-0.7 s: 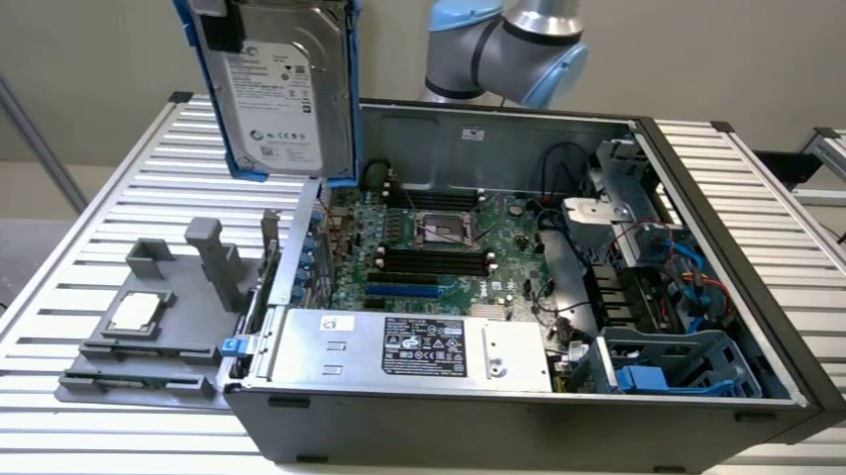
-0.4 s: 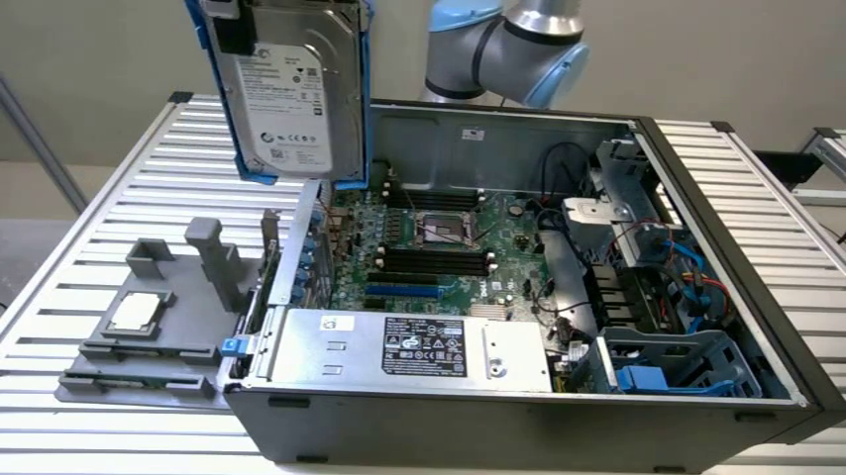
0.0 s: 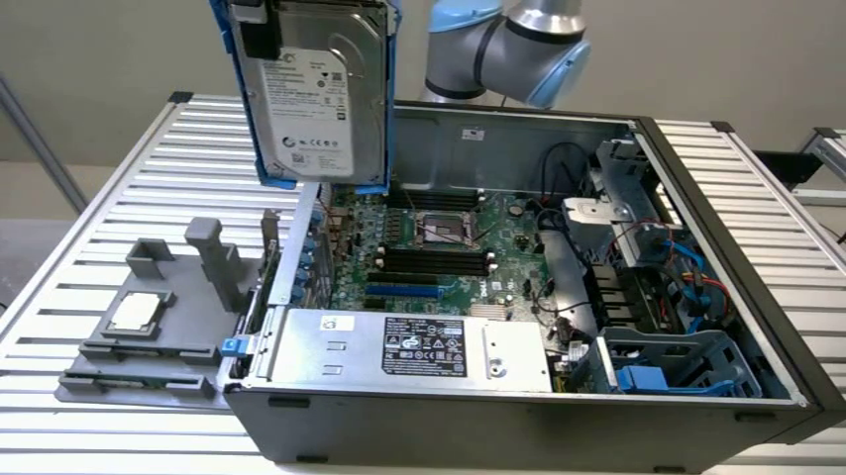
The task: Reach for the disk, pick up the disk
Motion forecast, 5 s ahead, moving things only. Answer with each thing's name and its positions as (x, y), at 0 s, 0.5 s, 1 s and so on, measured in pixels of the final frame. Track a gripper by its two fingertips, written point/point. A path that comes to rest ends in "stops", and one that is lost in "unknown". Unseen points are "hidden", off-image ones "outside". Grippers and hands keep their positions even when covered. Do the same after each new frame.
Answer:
hard disk in blue caddy: (315, 92) (349, 101) (383, 110) (416, 117) (450, 124) (487, 133) (525, 141) (562, 149) (599, 157) (636, 165) (672, 175)
gripper: (281, 39)/(273, 54) (311, 46)/(305, 62) (344, 52)/(339, 69) (377, 59)/(374, 76) (410, 65)/(409, 83) (445, 72)/(446, 91) (481, 80)/(484, 99) (517, 87)/(523, 107) (562, 97)/(570, 117) (601, 105)/(611, 126) (639, 113)/(652, 135)

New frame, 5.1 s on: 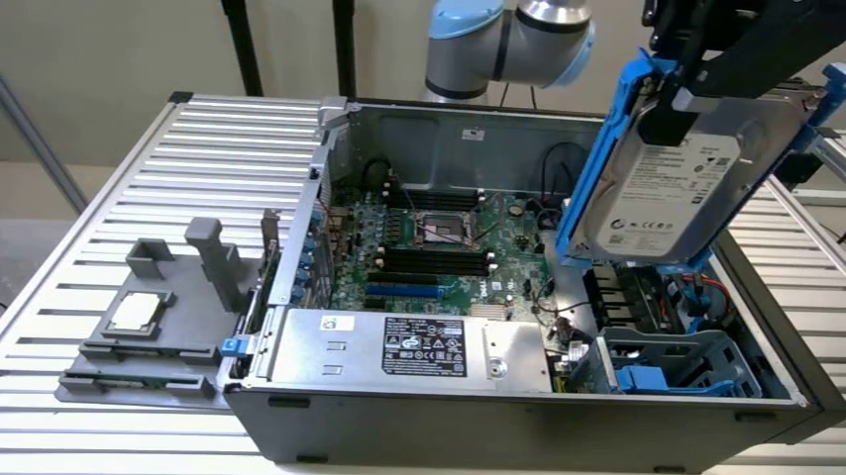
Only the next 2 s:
hard disk in blue caddy: (679, 177) (711, 188) (739, 199) (762, 211) (785, 223)
gripper: (646, 114)/(660, 136) (681, 123)/(696, 146) (712, 134)/(730, 158) (741, 145)/(761, 171) (766, 158)/(788, 184)

